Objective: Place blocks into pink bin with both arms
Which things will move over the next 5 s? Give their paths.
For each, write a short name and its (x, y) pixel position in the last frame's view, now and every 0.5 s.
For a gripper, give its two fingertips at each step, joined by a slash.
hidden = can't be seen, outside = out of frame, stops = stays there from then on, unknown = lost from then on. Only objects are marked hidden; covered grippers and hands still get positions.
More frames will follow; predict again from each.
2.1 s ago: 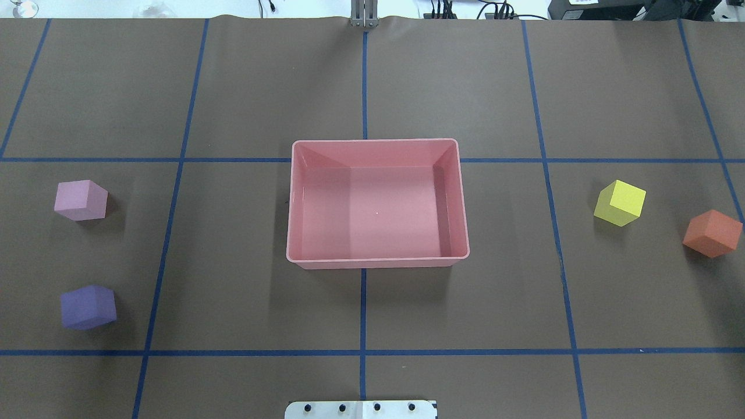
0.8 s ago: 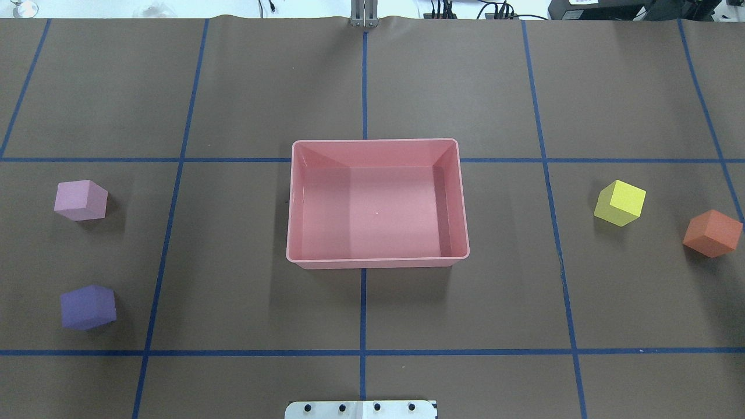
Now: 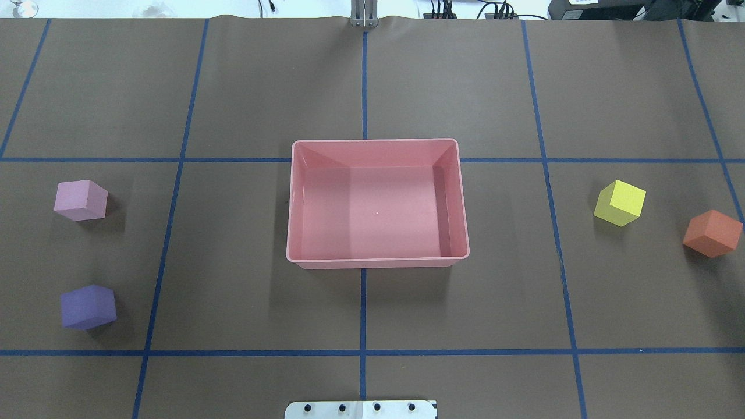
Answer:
light pink block: (82, 200) (82, 200) (82, 200) (82, 200) (82, 200) (82, 200) (82, 200) (87, 196) (97, 188) (126, 160) (185, 135)
robot's left gripper: outside outside/(3, 148) (8, 177)/(54, 172) (33, 190)/(78, 187) (39, 195)/(84, 192) (50, 197)/(94, 194) (58, 199)/(102, 197) (67, 199)/(103, 197) (79, 196)/(105, 193) (110, 156)/(140, 152) (157, 120)/(191, 111)
robot's right gripper: outside outside outside outside outside outside outside outside outside (735, 173)/outside (657, 167)/(700, 171)

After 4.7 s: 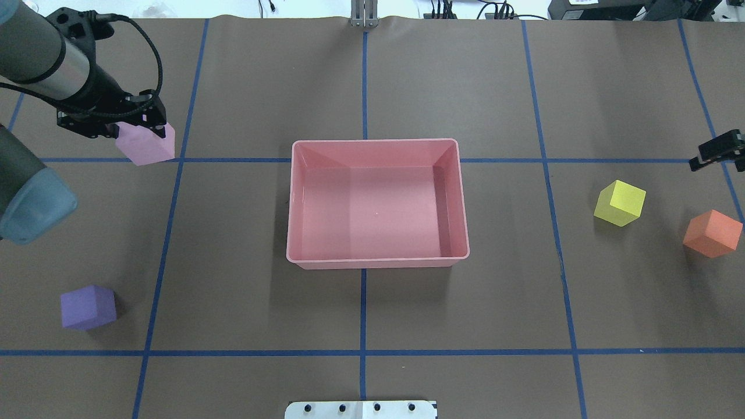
light pink block: (145, 141) (222, 129) (304, 130) (348, 153) (379, 168) (386, 177) (380, 189) (370, 201) (372, 197) stops
yellow block: (620, 203) (620, 203) (620, 203) (620, 203) (621, 203) (621, 203) (620, 203) (621, 203) (624, 211) (616, 234) (616, 234)
robot's left gripper: (129, 139)/(161, 133) (196, 111)/(230, 100) (283, 130)/(316, 116) (333, 151)/(365, 137) (361, 165)/(390, 152) (368, 176)/(395, 163) (371, 177)/(400, 163) (364, 179)/(408, 157) stops
robot's right gripper: (697, 167)/(739, 167) (644, 173)/(687, 179) (630, 184)/(672, 190) (605, 187)/(647, 193) (602, 189)/(644, 196) (606, 187)/(648, 194) (614, 189)/(656, 197) (613, 195)/(656, 202) (602, 204)/(644, 210) (605, 206)/(638, 211) (617, 208)/(622, 209)

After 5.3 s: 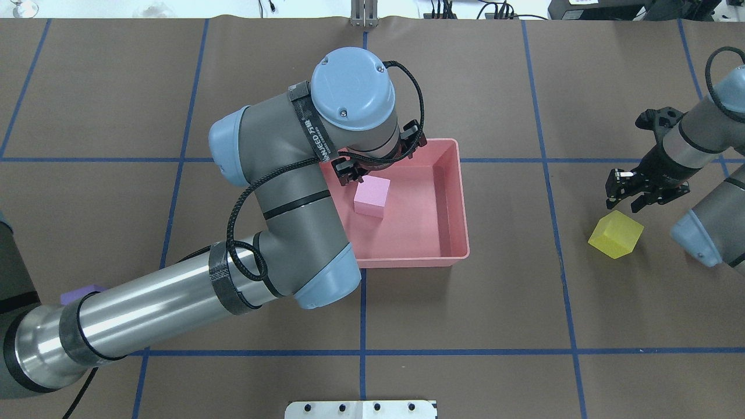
yellow block: (616, 234) (616, 234) (616, 234) (616, 234) (611, 229) (599, 207) (585, 156) (536, 126) (479, 141) (448, 161) (433, 179)
robot's left gripper: (362, 175)/(407, 153) (361, 172)/(405, 150) (360, 171)/(405, 149) (360, 170)/(405, 149) (360, 171)/(405, 149) (331, 152)/(379, 133) (199, 147)/(249, 141) (73, 189)/(128, 188) (33, 217)/(90, 205) (57, 268)/(110, 254) (53, 292)/(107, 281)
robot's right gripper: (609, 206)/(631, 209) (605, 204)/(646, 210) (604, 216)/(647, 222) (594, 231)/(637, 236) (593, 234)/(628, 240) (585, 214)/(613, 220) (572, 159)/(600, 166) (518, 125)/(548, 131) (456, 145)/(487, 149) (429, 165)/(461, 168) (416, 183)/(447, 185)

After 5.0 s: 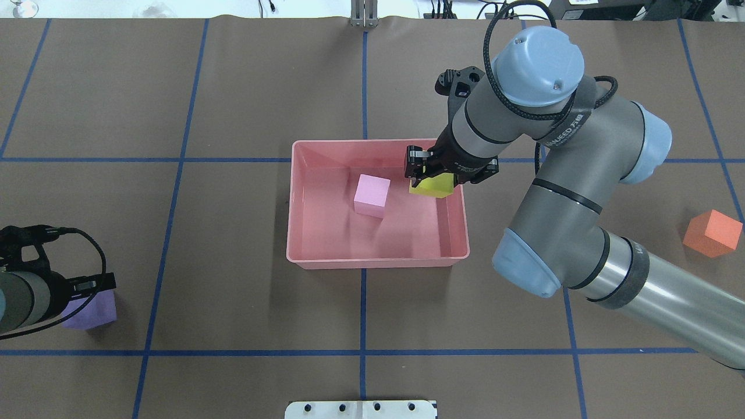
yellow block: (432, 179) (430, 184) (430, 188) (420, 209) (409, 234) stops
purple block: (88, 307) (88, 307) (88, 307) (88, 307) (89, 298) (100, 264) (157, 214) (235, 186) (295, 196) (325, 205) (342, 199)
robot's left gripper: (52, 293)/(107, 281) (49, 303)/(104, 292) (54, 314)/(108, 304) (59, 316)/(108, 306) (71, 310)/(103, 303) (71, 271)/(103, 263) (134, 212)/(165, 202) (214, 183)/(245, 168) (283, 196)/(313, 183) (304, 207)/(333, 195) (328, 198)/(356, 187)
robot's right gripper: (416, 183)/(447, 185) (413, 190)/(444, 193) (412, 192)/(444, 194) (407, 192)/(450, 195) (407, 177)/(456, 182) (446, 127)/(496, 138) (509, 117)/(558, 124) (588, 133)/(633, 121) (653, 157)/(690, 133) (683, 180)/(716, 153) (700, 198)/(728, 170)

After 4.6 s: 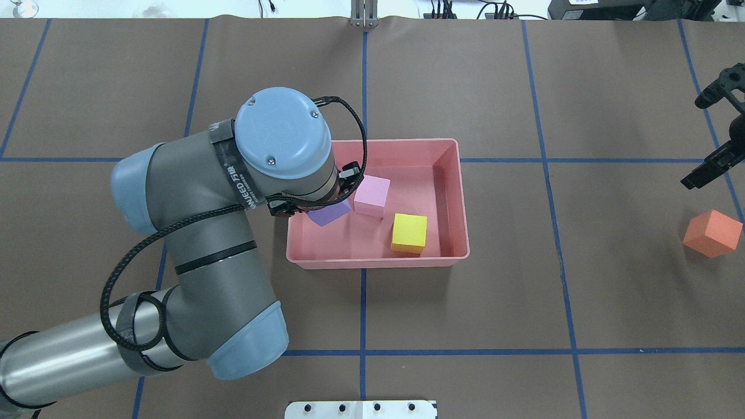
purple block: (328, 206) (345, 197) (328, 212) (322, 216) stops
robot's left gripper: (310, 206)/(338, 194) (329, 197)/(357, 185) (317, 189)/(365, 171) (315, 184)/(363, 166) (312, 182)/(360, 164) (311, 183)/(359, 165) stops
robot's right gripper: (687, 184)/(720, 157) (702, 201)/(729, 171) (715, 214)/(737, 182) (716, 229)/(734, 199) (708, 229)/(724, 200) (716, 236)/(733, 207) (718, 239)/(736, 210) (710, 241)/(728, 212) (710, 243)/(727, 214) (712, 245)/(730, 216) (706, 248)/(725, 221)

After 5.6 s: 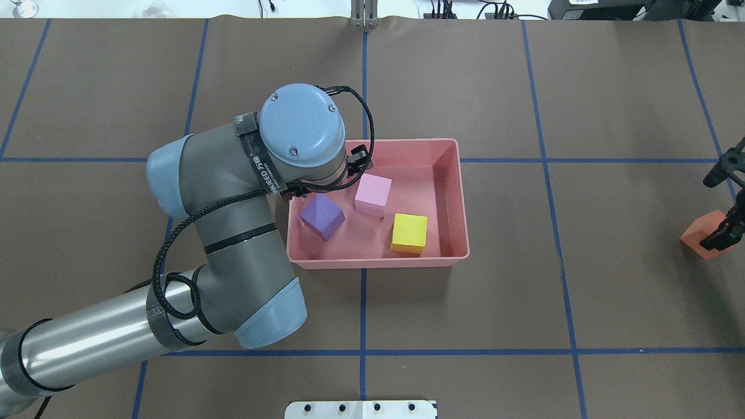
orange block: (709, 234) (715, 207) (686, 128) (594, 120) (486, 140) (430, 179) (416, 192) stops
robot's left gripper: (306, 190)/(353, 172) (303, 180)/(351, 163) (233, 140)/(285, 134) (130, 118)/(185, 122) (52, 112)/(108, 124) (26, 120)/(80, 133) (28, 124)/(82, 137) outside/(53, 128) outside outside outside
robot's right gripper: (706, 246)/(721, 225) (710, 220)/(726, 203) (683, 133)/(706, 122) (568, 103)/(600, 102) (458, 145)/(492, 147) (409, 184)/(441, 185) (397, 180)/(435, 181) (430, 142)/(476, 145) (556, 106)/(602, 100) (694, 122)/(740, 113) outside

